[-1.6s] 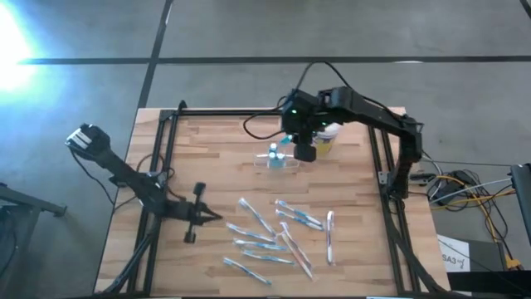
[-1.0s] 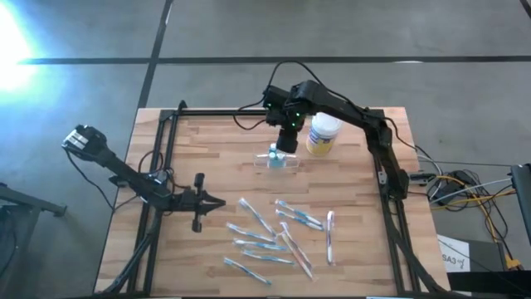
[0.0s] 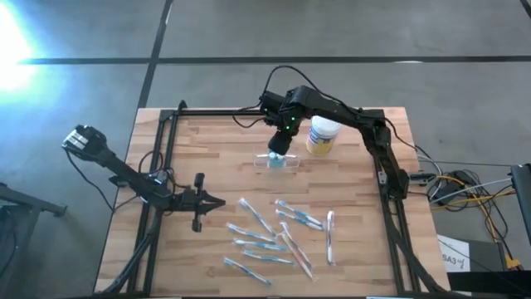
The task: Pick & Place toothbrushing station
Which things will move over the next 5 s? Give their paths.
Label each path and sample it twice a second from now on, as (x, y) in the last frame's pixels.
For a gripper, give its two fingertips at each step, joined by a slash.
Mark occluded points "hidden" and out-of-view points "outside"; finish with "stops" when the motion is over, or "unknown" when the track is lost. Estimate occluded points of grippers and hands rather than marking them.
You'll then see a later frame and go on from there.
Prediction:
robot's right gripper: (282, 142)/(284, 139) (280, 144)/(282, 140) (281, 146)/(283, 143) (278, 144)/(280, 141) (281, 142)/(282, 138) (284, 143)/(281, 139) (283, 146)/(279, 143) (285, 147)/(282, 145) (285, 150)/(281, 148) (283, 152)/(280, 150) (282, 151)/(277, 146)

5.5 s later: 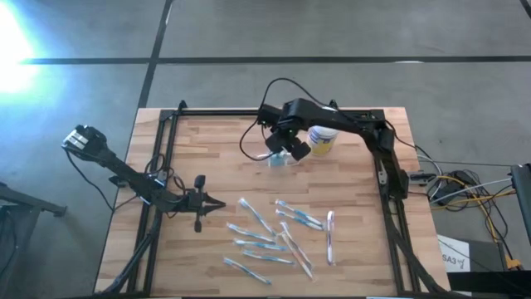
robot's left gripper: (226, 205)/(226, 207) (225, 203)/(225, 205) (217, 171)/(217, 171) (224, 174)/(224, 174) (223, 167)/(223, 167) (230, 173)/(230, 173) (244, 171)/(244, 171) (246, 162)/(246, 163) (243, 161)/(243, 161) (245, 154)/(245, 154) (247, 155)/(247, 155)
robot's right gripper: (285, 147)/(279, 140) (289, 148)/(286, 143) (308, 149)/(308, 148) (317, 162)/(317, 162) (314, 157)/(314, 157) (308, 158)/(308, 158) (305, 167)/(305, 167) (299, 164)/(299, 164) (306, 161)/(306, 161) (307, 159)/(307, 159) (301, 157)/(301, 157)

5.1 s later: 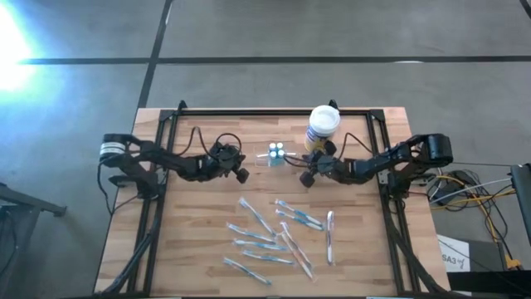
robot's left gripper: (247, 155)/(247, 155) (250, 156)/(250, 156) (253, 155)/(253, 155) (251, 153)/(251, 153) (252, 156)/(252, 156) (252, 156)/(252, 156) (250, 154)/(251, 155) (239, 161)/(239, 162) (214, 172)/(214, 172) (211, 176)/(211, 177) (211, 176)/(211, 176)
robot's right gripper: (302, 157)/(302, 157) (300, 155)/(300, 154) (298, 156)/(298, 156) (293, 161)/(293, 161) (293, 159)/(294, 159) (293, 159)/(293, 159) (298, 159)/(298, 159) (301, 168)/(301, 168) (326, 182)/(326, 182) (339, 183)/(339, 183) (330, 201)/(330, 201)

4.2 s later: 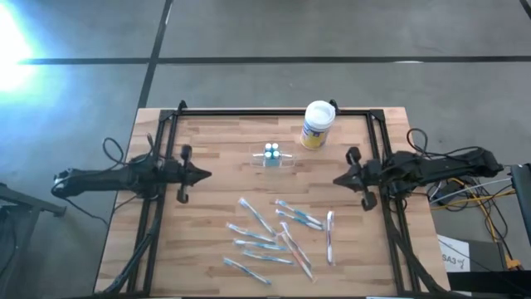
wrapped dark toothbrush: (330, 238) (330, 238) (330, 238) (330, 238) (330, 238) (331, 238) (332, 232) (321, 219) (308, 198) (303, 192) (294, 186)
robot's left gripper: (212, 175)/(212, 175) (211, 176)/(211, 177) (211, 176)/(211, 176) (211, 178)/(211, 179) (211, 180)/(211, 180) (211, 180)/(211, 180) (211, 180)/(211, 181) (211, 179)/(211, 180) (211, 177)/(211, 178) (215, 180)/(215, 180) (234, 171)/(233, 177)
robot's right gripper: (333, 182)/(333, 182) (335, 185)/(335, 185) (329, 219)/(330, 219) (327, 247)/(330, 243) (327, 243)/(337, 236) (327, 240)/(336, 234) (333, 238)/(334, 237) (319, 221)/(319, 221) (310, 195)/(310, 195) (306, 193)/(306, 193) (294, 186)/(294, 186)

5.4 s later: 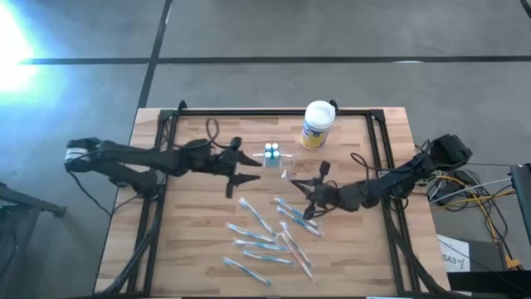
wrapped dark toothbrush: (290, 180) (291, 174) (291, 172) (291, 172) (286, 164) (286, 157) (289, 151) (292, 147) stops
robot's left gripper: (261, 163)/(260, 175) (283, 163)/(282, 174) (289, 162)/(289, 171) (289, 166)/(289, 167) (285, 162)/(285, 163) (285, 147)/(285, 148) (291, 146)/(291, 147) (294, 142)/(294, 143) (292, 137)/(295, 144) (291, 131)/(294, 142) (279, 122)/(282, 134)
robot's right gripper: (291, 181)/(291, 181) (291, 175)/(291, 174) (292, 173)/(292, 173) (292, 173)/(292, 173) (296, 180)/(299, 173) (298, 185)/(300, 180) stops

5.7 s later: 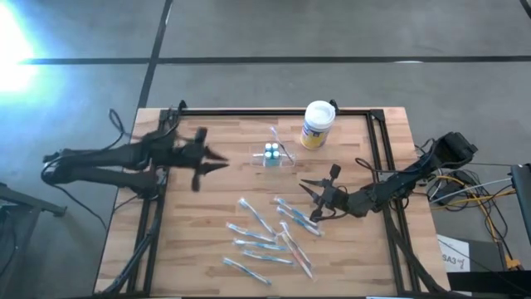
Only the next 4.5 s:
wrapped dark toothbrush: (296, 245) (296, 245) (296, 245) (296, 245) (295, 244) (291, 238) (287, 231) (285, 219) (297, 201) (326, 186)
robot's left gripper: (226, 159)/(225, 162) (214, 182)/(214, 182) (215, 185)/(215, 186) stops
robot's right gripper: (299, 183)/(301, 181) (297, 187)/(298, 184) (299, 223)/(299, 221) (299, 238)/(300, 235) (293, 245)/(297, 236) (295, 243)/(298, 236) (298, 239)/(298, 238) (288, 216)/(288, 215) (299, 194)/(299, 193) (326, 186)/(326, 185)

